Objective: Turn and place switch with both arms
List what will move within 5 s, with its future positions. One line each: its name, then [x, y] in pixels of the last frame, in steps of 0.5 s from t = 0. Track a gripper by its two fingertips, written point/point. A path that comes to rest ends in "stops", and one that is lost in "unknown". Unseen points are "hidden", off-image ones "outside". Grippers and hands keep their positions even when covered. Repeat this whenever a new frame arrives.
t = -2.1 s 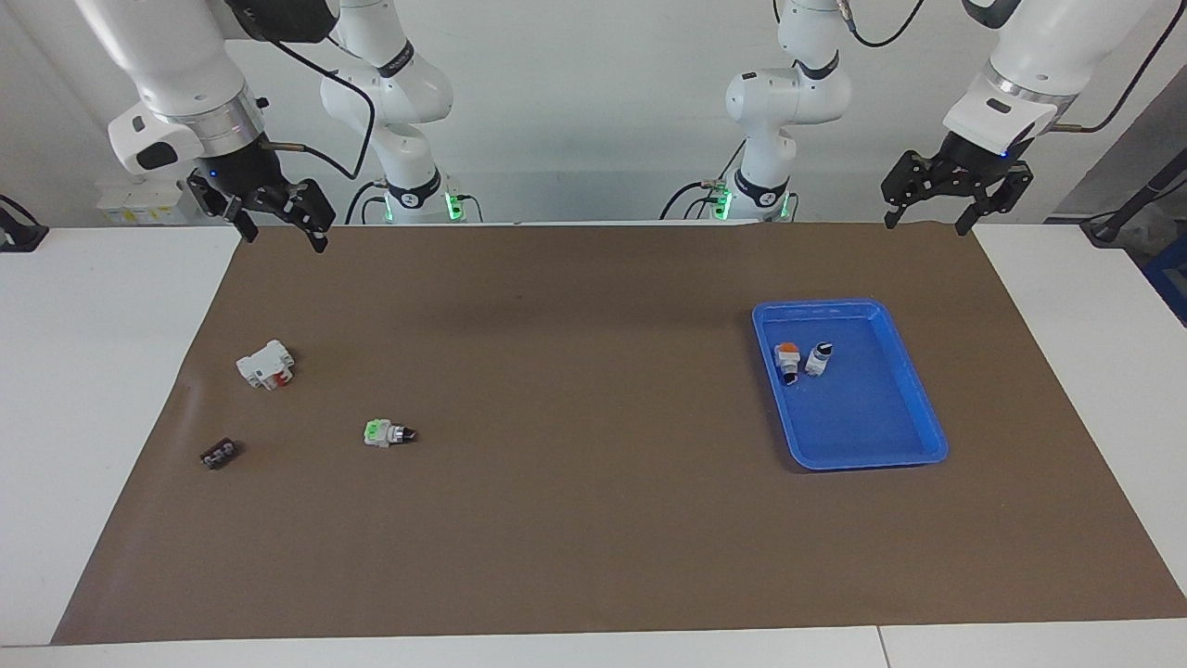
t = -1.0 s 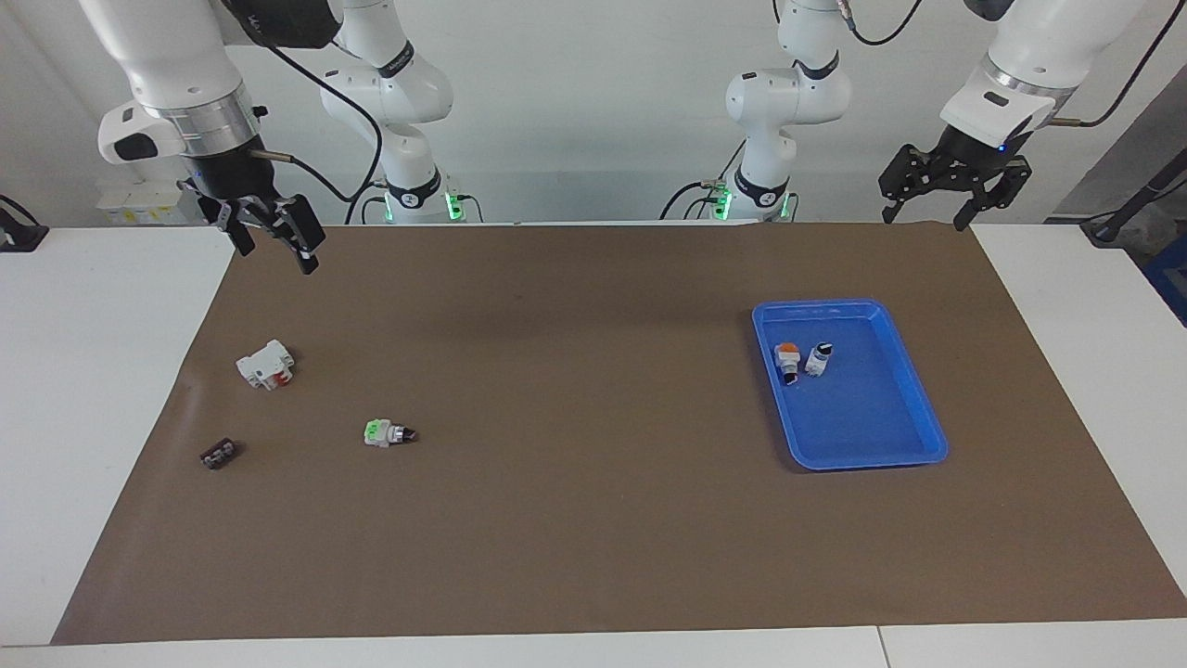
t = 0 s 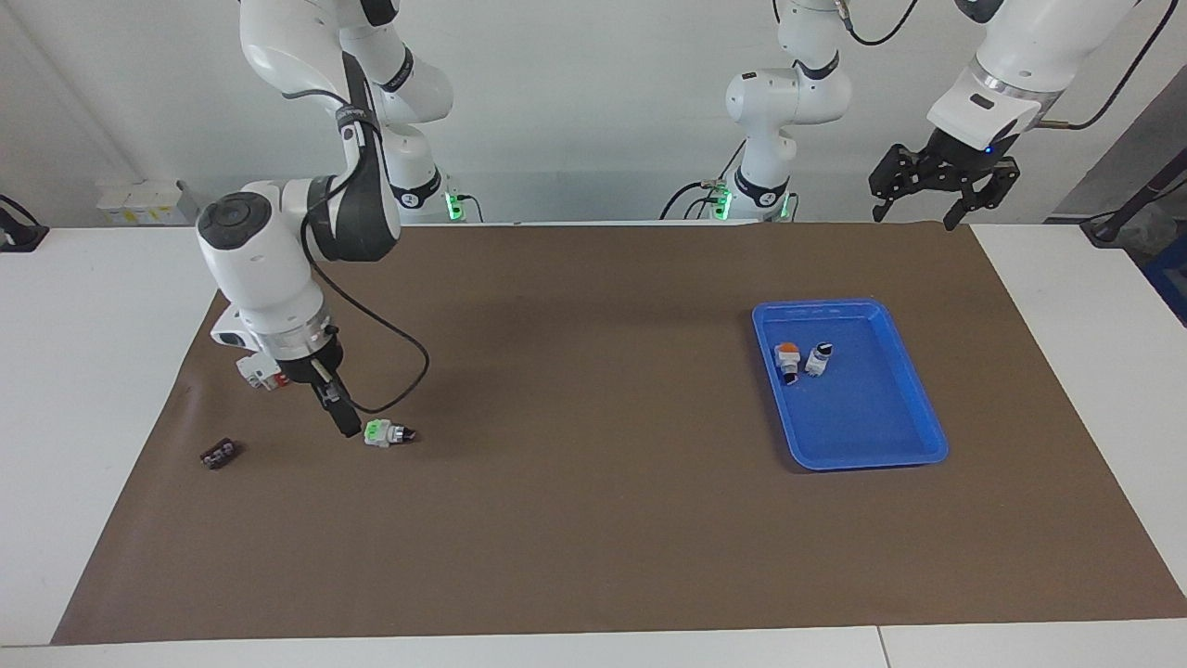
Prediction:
green and white switch with black knob: [388, 434] [388, 434] [388, 434] [389, 431] [396, 421] [437, 394] [529, 337] [567, 309] [624, 286] [642, 281] [651, 277]
robot's left gripper: [882, 217]/[949, 223] [873, 215]/[939, 222] [872, 213]/[938, 221] [871, 214]/[936, 221] [868, 214]/[933, 222] [862, 217]/[912, 224] [813, 205]/[856, 225] [769, 214]/[798, 240] [722, 229]/[744, 257] [677, 227]/[696, 255] [677, 238]/[695, 262]
robot's right gripper: [327, 391]/[351, 430] [358, 402]/[359, 448] [385, 412]/[379, 457] [389, 423]/[387, 446] [408, 411]/[407, 432] [484, 369]/[484, 392] [532, 334]/[532, 357] [586, 299]/[586, 323] [636, 285]/[637, 307] [648, 279]/[649, 301] [650, 278]/[651, 300]

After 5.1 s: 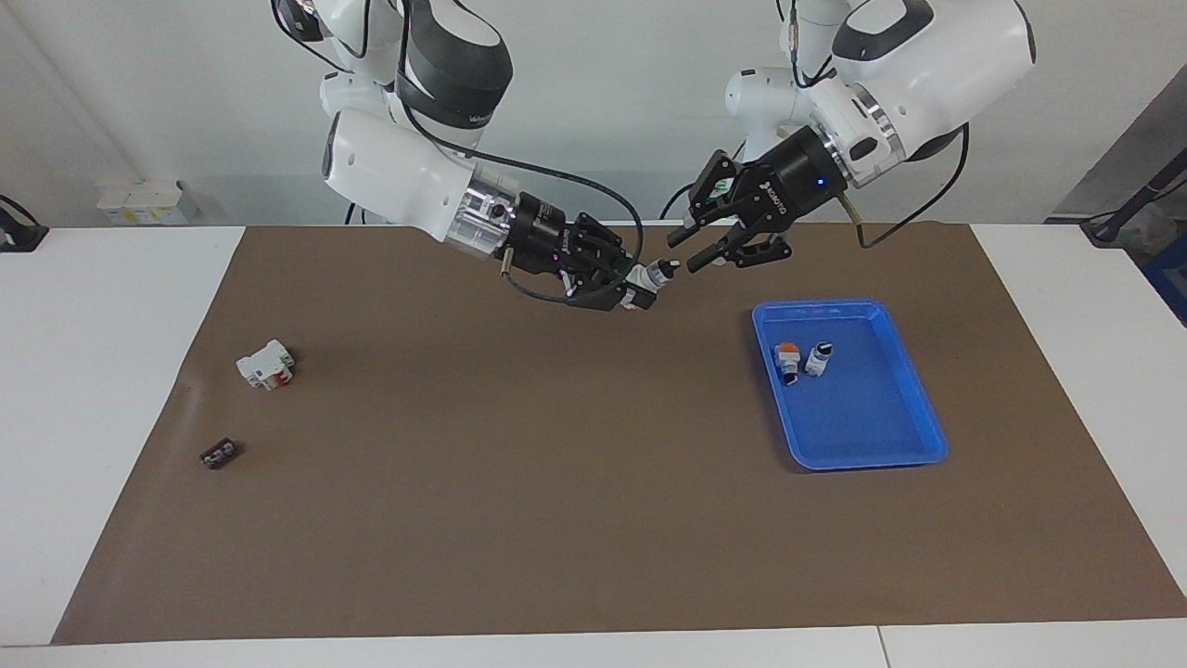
robot's left gripper: [673, 241]/[691, 265] [658, 248]/[677, 270] [660, 253]/[679, 274] [665, 252]/[684, 273] [677, 258]/[696, 277] [678, 258]/[696, 276] [681, 262]/[686, 267] [682, 257]/[687, 261] [683, 247]/[686, 248] [676, 246]/[678, 246] [674, 246]/[674, 244]

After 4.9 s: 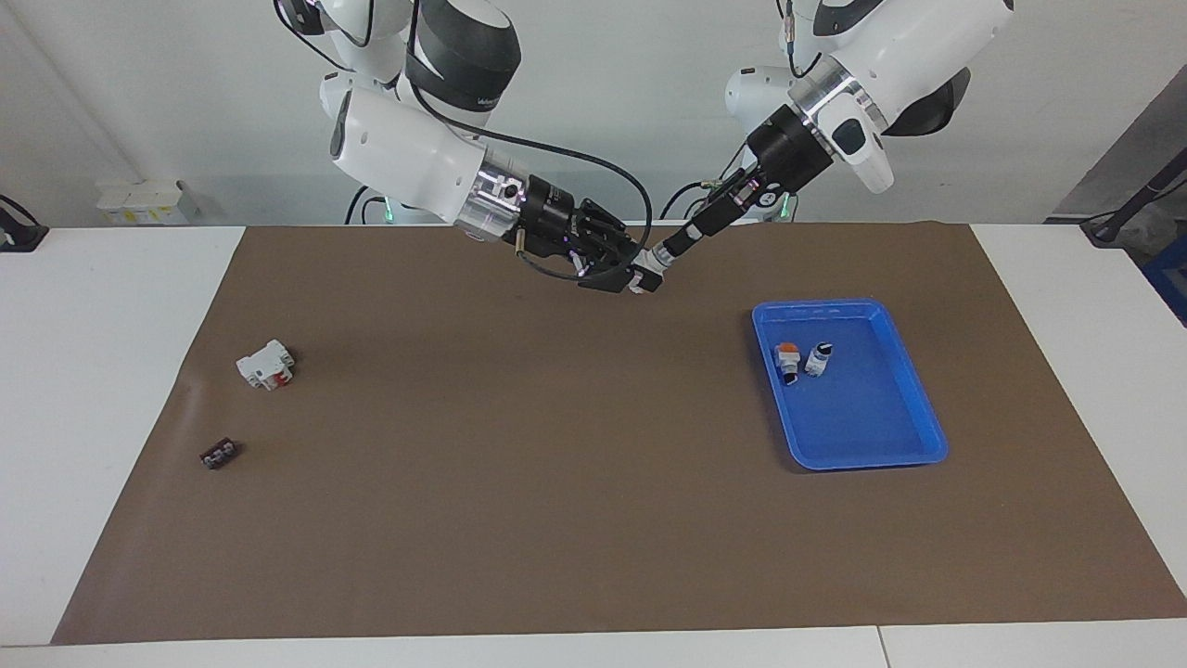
green and white switch with black knob: [653, 262] [651, 262] [651, 262] [645, 259] [662, 264] [736, 287] [781, 288] [799, 288] [820, 313] [831, 332] [831, 331]
robot's left gripper: [674, 246]/[675, 244] [674, 246]/[674, 244] [674, 247]/[674, 244] [667, 242]/[668, 239] [672, 239]/[674, 237] [755, 272]/[758, 271] [801, 276]/[805, 276] [815, 282]/[820, 283] [837, 320]/[842, 320] [842, 339]/[859, 339] [849, 350]/[899, 349]
robot's right gripper: [653, 263]/[656, 284] [651, 263]/[655, 284] [652, 263]/[655, 284] [648, 264]/[653, 288] [623, 255]/[633, 292] [536, 277]/[566, 294] [417, 290]/[471, 303] [333, 264]/[398, 275] [272, 245]/[338, 254] [258, 244]/[323, 253] [271, 246]/[337, 252]

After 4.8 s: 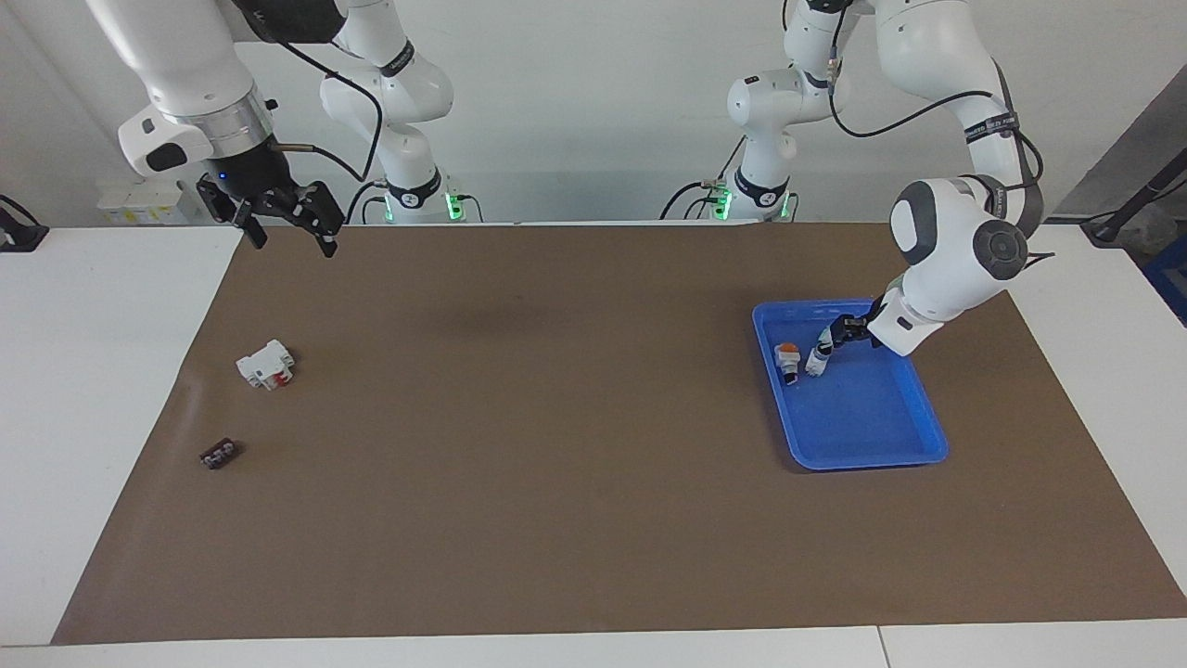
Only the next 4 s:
robot's left gripper: [840, 346]/[880, 346] [866, 353]/[919, 353] [895, 333]/[957, 333] [902, 279]/[970, 281] [878, 263]/[945, 269] [865, 244]/[932, 252] [860, 240]/[926, 249] [862, 230]/[929, 238] [873, 212]/[940, 219]

